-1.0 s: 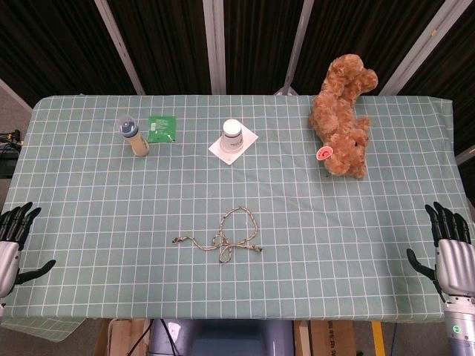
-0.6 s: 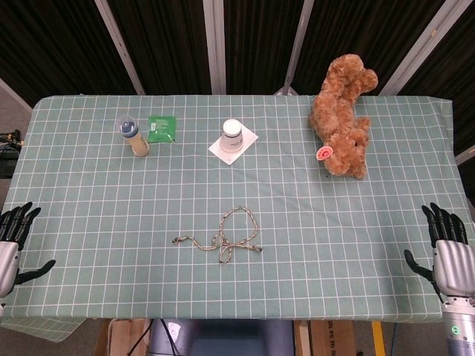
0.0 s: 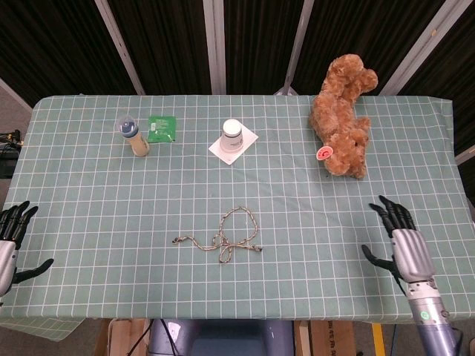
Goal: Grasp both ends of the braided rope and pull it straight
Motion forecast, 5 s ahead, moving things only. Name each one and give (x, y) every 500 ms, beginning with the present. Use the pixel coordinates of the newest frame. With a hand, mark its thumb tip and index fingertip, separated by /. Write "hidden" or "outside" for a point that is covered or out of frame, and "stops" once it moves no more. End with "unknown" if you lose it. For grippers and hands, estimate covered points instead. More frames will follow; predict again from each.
braided rope: (226, 239) (226, 239) (226, 239) (226, 239) (226, 239) (226, 239) (227, 239) (228, 238) (231, 237) (233, 236) (235, 236)
left hand: (53, 260)/(38, 207) (55, 259)/(40, 206) (56, 258)/(41, 205) (57, 258)/(42, 205) (57, 257)/(42, 205) (58, 258)/(43, 205) (61, 258)/(49, 206) (88, 251)/(84, 212) (138, 239)/(141, 222) (170, 239)/(171, 228) (181, 241)/(182, 233)
right hand: (363, 245)/(370, 204) (292, 251)/(289, 230) (262, 255)/(260, 239) (253, 255)/(253, 244) (252, 252)/(252, 246) (252, 252)/(253, 247) (257, 249)/(258, 245) (265, 246)/(265, 241) (269, 245)/(269, 240) (275, 242)/(276, 237) (279, 239)/(280, 236)

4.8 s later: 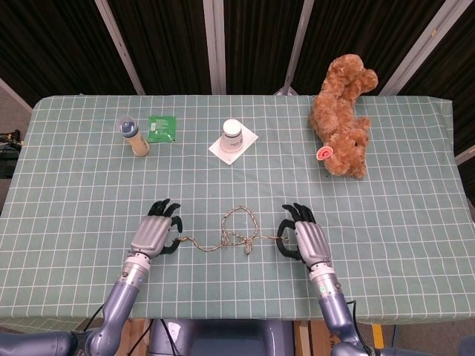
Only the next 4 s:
left hand: (179, 240)/(180, 231) (185, 243)/(186, 237) (185, 240)/(185, 236) (174, 233)/(174, 230) (132, 223)/(132, 218) (101, 227)/(100, 224) (93, 233)/(93, 229) (97, 237)/(97, 233) (98, 240)/(99, 234)
right hand: (278, 240)/(279, 237) (281, 238)/(281, 234) (281, 237)/(282, 234) (296, 232)/(297, 227) (342, 225)/(343, 221) (369, 226)/(370, 222) (377, 229)/(379, 225) (377, 232)/(378, 228) (376, 233)/(376, 223)

